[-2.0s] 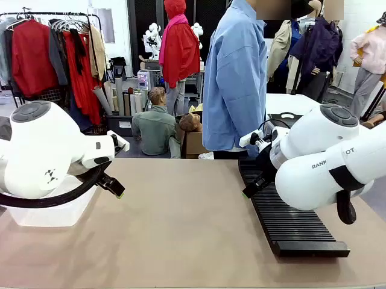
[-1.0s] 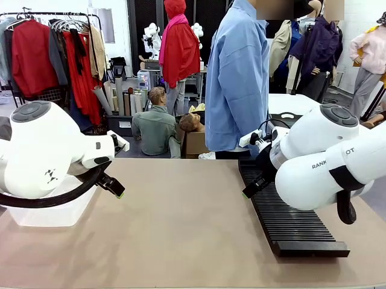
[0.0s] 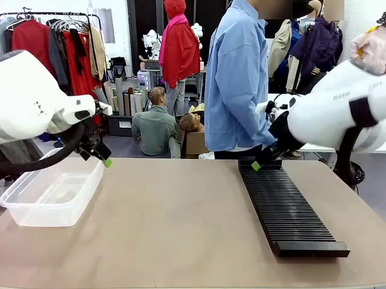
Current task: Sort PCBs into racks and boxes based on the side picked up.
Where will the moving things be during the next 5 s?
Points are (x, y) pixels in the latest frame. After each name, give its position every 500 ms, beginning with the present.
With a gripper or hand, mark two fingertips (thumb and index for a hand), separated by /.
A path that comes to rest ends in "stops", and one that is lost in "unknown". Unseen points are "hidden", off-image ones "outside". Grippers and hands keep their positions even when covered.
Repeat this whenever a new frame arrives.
black tray: hidden (299, 125) (282, 111) (259, 119) (203, 133) (179, 140) (180, 143) (181, 143) (181, 144) (180, 145) (179, 146)
large green PCB: hidden hidden (281, 113) (242, 121) (183, 133) (162, 141) (163, 144) (166, 140) (171, 139) (177, 140) (183, 141)
small green PCB: hidden hidden (282, 108) (264, 116) (215, 131) (195, 138) (197, 141) (199, 142) (198, 143) (197, 144) (195, 144)
hand on the left: outside outside (280, 116)/(277, 121) (223, 119)/(220, 125) (187, 126)/(166, 133) (174, 135)/(148, 141) (179, 140)/(149, 144) (171, 135)/(156, 137) (172, 134)/(166, 133) (178, 133)/(177, 132) (184, 133)/(188, 130)
hand on the right: outside (279, 108)/(282, 112) (278, 101)/(284, 99) (277, 108)/(276, 111) (237, 128)/(239, 126) (218, 133)/(221, 137) (221, 134)/(223, 141) (223, 137)/(224, 143) (222, 138)/(224, 144) (220, 138)/(222, 144) (218, 138)/(220, 144)
robot's left gripper: (110, 165)/(90, 158) (104, 154)/(84, 155) (93, 132)/(78, 144) (69, 126)/(63, 146) (52, 131)/(48, 152) (48, 130)/(44, 151) stops
robot's right gripper: (273, 159)/(255, 168) (283, 157)/(269, 158) (297, 161)/(285, 151) (313, 152)/(311, 133) (326, 154)/(336, 133) (336, 153)/(348, 131) (339, 151)/(352, 127) stops

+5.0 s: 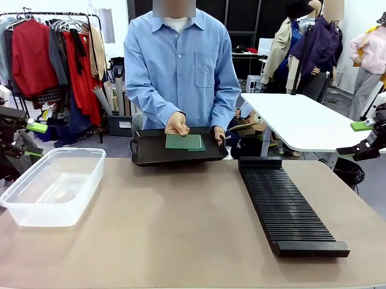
black tray: (179, 146) (177, 147) (178, 148) (181, 149) stops
large green PCB: (183, 141) (182, 140) (185, 141) (190, 143) (194, 142) (199, 141) (204, 141) (206, 144) (206, 145) (204, 145) (203, 143)
small green PCB: (195, 144) (194, 146) (195, 146) (198, 148) (201, 148) stops
hand on the left: (184, 133)/(188, 130) (182, 133)/(187, 130) (185, 133)/(189, 130) (190, 135)/(194, 131) (194, 134)/(198, 130) (199, 133)/(202, 130) (203, 133)/(207, 130) (205, 135)/(209, 132) (205, 136)/(209, 133) (204, 137)/(207, 133) (202, 135)/(206, 132)
hand on the right: (218, 138)/(220, 144) (217, 139)/(219, 146) (218, 140)/(220, 146) (221, 142)/(223, 148) (224, 142)/(226, 149) (225, 142)/(228, 149) (226, 143)/(229, 149) (226, 143)/(228, 149) (225, 142)/(228, 149) (224, 141)/(227, 148) outside
robot's right gripper: (338, 152)/(351, 128) (321, 141)/(333, 116) (289, 132)/(296, 106) (263, 141)/(265, 117) (243, 151)/(243, 128) (228, 148)/(228, 126) (224, 148)/(223, 127) (218, 148)/(218, 128) (214, 146)/(215, 125) (212, 147)/(213, 129) (209, 141)/(210, 134)

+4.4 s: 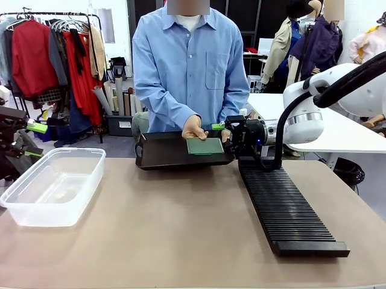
large green PCB: (204, 146) (203, 143) (202, 141) (202, 140) (203, 140) (203, 140) (203, 140) (205, 139) (214, 136) (224, 134) (236, 131)
hand on the left: (204, 138)/(207, 134) (203, 136)/(206, 132) (201, 133)/(205, 130) (201, 132)/(205, 129) (201, 132)/(205, 129) (185, 132)/(188, 133) (157, 136)/(156, 140) (134, 144)/(129, 146) (135, 142)/(131, 145) (136, 139)/(132, 144) (138, 137)/(134, 143)
robot's right gripper: (212, 147)/(213, 128) (210, 142)/(210, 133) (209, 139)/(209, 138) (209, 139)/(209, 139) (209, 139)/(209, 139) (209, 139)/(209, 139) (209, 139)/(209, 139) (209, 139)/(209, 139) (209, 139)/(209, 139) (216, 136)/(216, 136) (244, 130)/(245, 129)

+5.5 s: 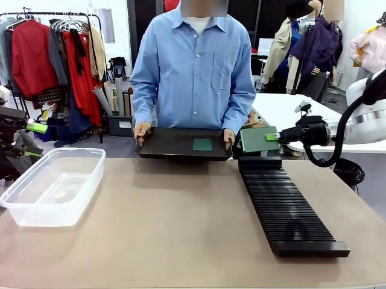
black tray: (184, 144) (179, 144) stops
large green PCB: (260, 139) (269, 143) (271, 154) (271, 160) (270, 167) stops
hand on the left: (140, 135)/(136, 141) (134, 137)/(130, 141) (133, 137)/(129, 142) stops
robot's right gripper: (267, 138)/(267, 138) (276, 143)/(277, 143) (278, 153)/(279, 153) (278, 159)/(279, 159) (277, 166)/(277, 167) stops

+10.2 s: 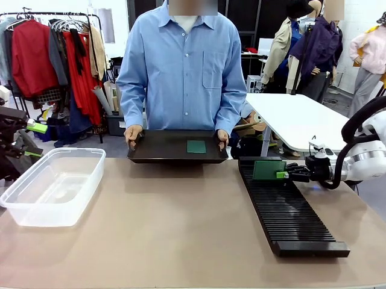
hand on the right: (223, 140)/(221, 148) (223, 140)/(221, 148) (223, 138)/(225, 146) (202, 136)/(217, 144) (191, 139)/(210, 146) (193, 141)/(210, 143) (195, 137)/(208, 140) (196, 134)/(205, 138) (195, 134)/(203, 137) stops
robot's right gripper: (276, 173)/(278, 175) (276, 169)/(281, 175) (278, 168)/(285, 175) (278, 168)/(285, 175) (278, 168)/(285, 175) (278, 164)/(285, 172) (282, 143)/(290, 150) (292, 143)/(303, 142) (295, 150)/(304, 137) stops

